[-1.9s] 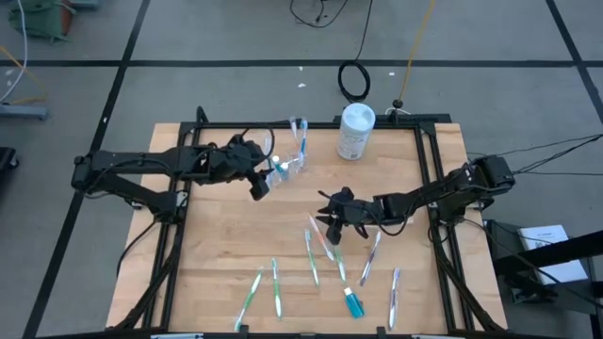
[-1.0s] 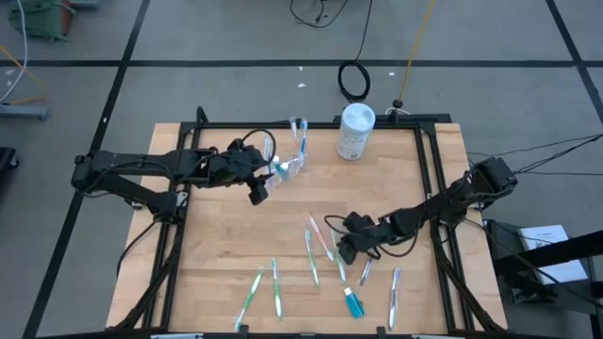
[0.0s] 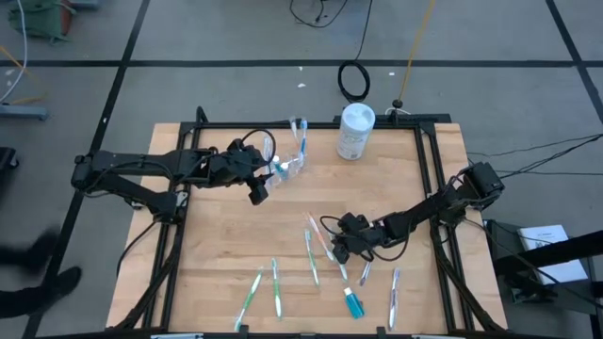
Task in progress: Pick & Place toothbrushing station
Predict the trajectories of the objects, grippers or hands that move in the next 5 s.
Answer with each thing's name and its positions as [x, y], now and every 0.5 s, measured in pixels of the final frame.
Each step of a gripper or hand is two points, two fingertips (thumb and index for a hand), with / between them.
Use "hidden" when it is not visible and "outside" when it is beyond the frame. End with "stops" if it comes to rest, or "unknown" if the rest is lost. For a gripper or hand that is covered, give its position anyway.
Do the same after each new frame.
green and white toothbrush: [337, 257] [338, 244] [324, 207] [314, 169] [297, 143] [295, 144] [297, 147] [301, 147] stops
passer-by's hand: outside outside [27, 64]/[27, 74] [34, 5]/[28, 13] [52, 11]/[47, 22] outside [69, 19]/[65, 32] outside outside outside outside
robot's left gripper: [268, 162]/[273, 173] [268, 162]/[273, 173] [265, 162]/[270, 174] [245, 154]/[250, 166] [240, 150]/[246, 163] [233, 155]/[239, 166] [233, 158]/[239, 169] [234, 166]/[241, 176] [239, 181]/[246, 192] [244, 222]/[250, 232] [256, 277]/[260, 287]
robot's right gripper: [332, 242]/[334, 240] [330, 240]/[330, 240] [315, 198]/[315, 198] [315, 157]/[315, 157] [293, 132]/[293, 132] [292, 130]/[292, 130] [296, 146]/[296, 146] [301, 144]/[303, 142] [305, 153]/[311, 147] [327, 176]/[332, 168] [331, 193]/[336, 185]

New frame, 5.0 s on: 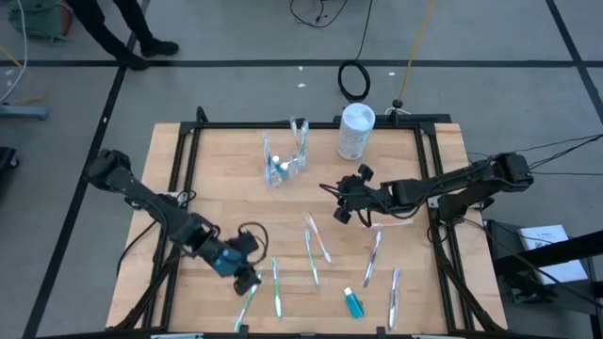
green and white toothbrush: [249, 299] [249, 299] [249, 299] [249, 299] hidden [249, 298] [253, 292] [256, 285] [260, 260] [263, 221] [262, 187]
passer-by's hand: outside outside outside [83, 102]/[94, 98] [23, 223]/[39, 215] outside outside outside outside outside outside
robot's left gripper: [256, 273]/[261, 283] [252, 297]/[246, 311] [258, 303]/[249, 317] [262, 316]/[252, 330] [262, 308]/[251, 319] [250, 304]/[238, 309] [253, 310]/[243, 312] [255, 300]/[254, 301] [264, 279]/[264, 279] [272, 224]/[272, 224] [264, 187]/[264, 187]
robot's right gripper: [332, 192]/[337, 184] [330, 213]/[333, 204] stops

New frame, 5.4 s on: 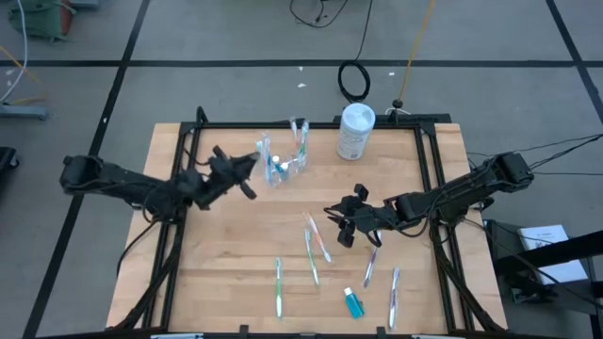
robot's left gripper: [259, 153]/[260, 153] [272, 156]/[272, 156] [272, 157]/[272, 157] [259, 156]/[259, 156] [262, 162]/[264, 164] [261, 162]/[267, 167] [257, 164]/[263, 170] [271, 198]/[272, 207] stops
robot's right gripper: [328, 217]/[332, 208] [328, 217]/[332, 208] [328, 217]/[332, 208] [328, 217]/[332, 208] [328, 217]/[332, 208] [328, 217]/[332, 208] [328, 217]/[332, 208] [328, 217]/[332, 208] [328, 217]/[332, 208] [322, 221]/[325, 212] [351, 231]/[353, 223]

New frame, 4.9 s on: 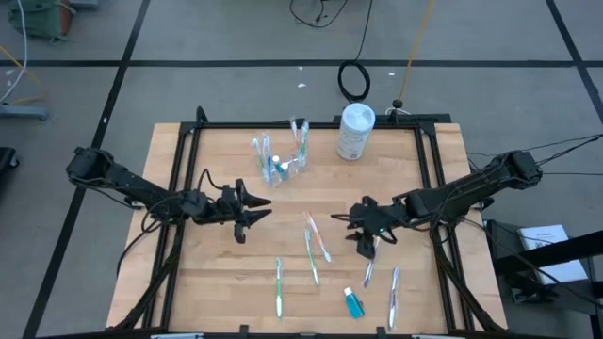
robot's right gripper: [346, 239]/[347, 230] [375, 214]/[383, 211] [369, 208]/[376, 204] [343, 204]/[349, 198] [379, 228]/[386, 223] [403, 228]/[407, 220] [408, 224]/[410, 220] [403, 223]/[403, 223] [386, 224]/[386, 224] [391, 223]/[393, 214] [398, 221]/[398, 216]

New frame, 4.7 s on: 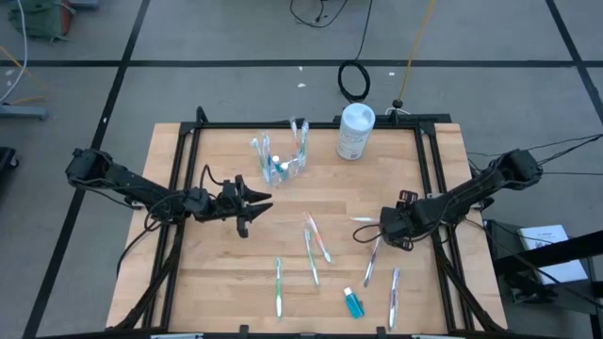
pale orange and white toothbrush: [380, 221] [378, 219] [351, 212] [312, 179] [310, 149] [306, 143] [305, 142] [304, 141] [303, 145] stops
robot's right gripper: [397, 222]/[399, 211] [396, 220]/[396, 219] [369, 212]/[369, 212] [329, 169]/[329, 169] [321, 137]/[321, 137] [324, 128]/[324, 128] [316, 129]/[316, 129] [311, 129]/[311, 129] [309, 139]/[309, 139] [305, 146]/[303, 146] [311, 141]/[308, 138]

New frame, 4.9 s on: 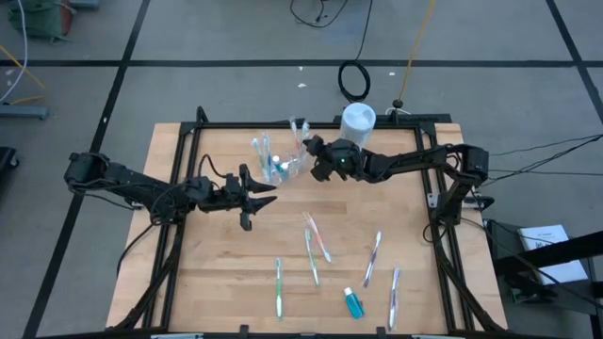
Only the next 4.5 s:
green and white toothbrush: [278, 288] [278, 288] [278, 288] [278, 288] [278, 288] [278, 288] [278, 288] [279, 287] [281, 281] [280, 269]
robot's left gripper: [276, 188]/[277, 197] [277, 190]/[278, 199] [277, 189]/[278, 198] [277, 188]/[278, 196] [277, 214]/[275, 221] [273, 242]/[273, 248] [274, 255]/[277, 261] [273, 275]/[278, 280] [278, 263]/[283, 269] [281, 254]/[281, 255]
robot's right gripper: [307, 145]/[304, 142] [328, 139]/[327, 134] [350, 153]/[355, 146] [350, 163]/[353, 157] [347, 170]/[349, 164] [347, 171]/[349, 165] [347, 170]/[349, 164] [346, 172]/[349, 165] [346, 175]/[348, 169] [346, 177]/[348, 171]

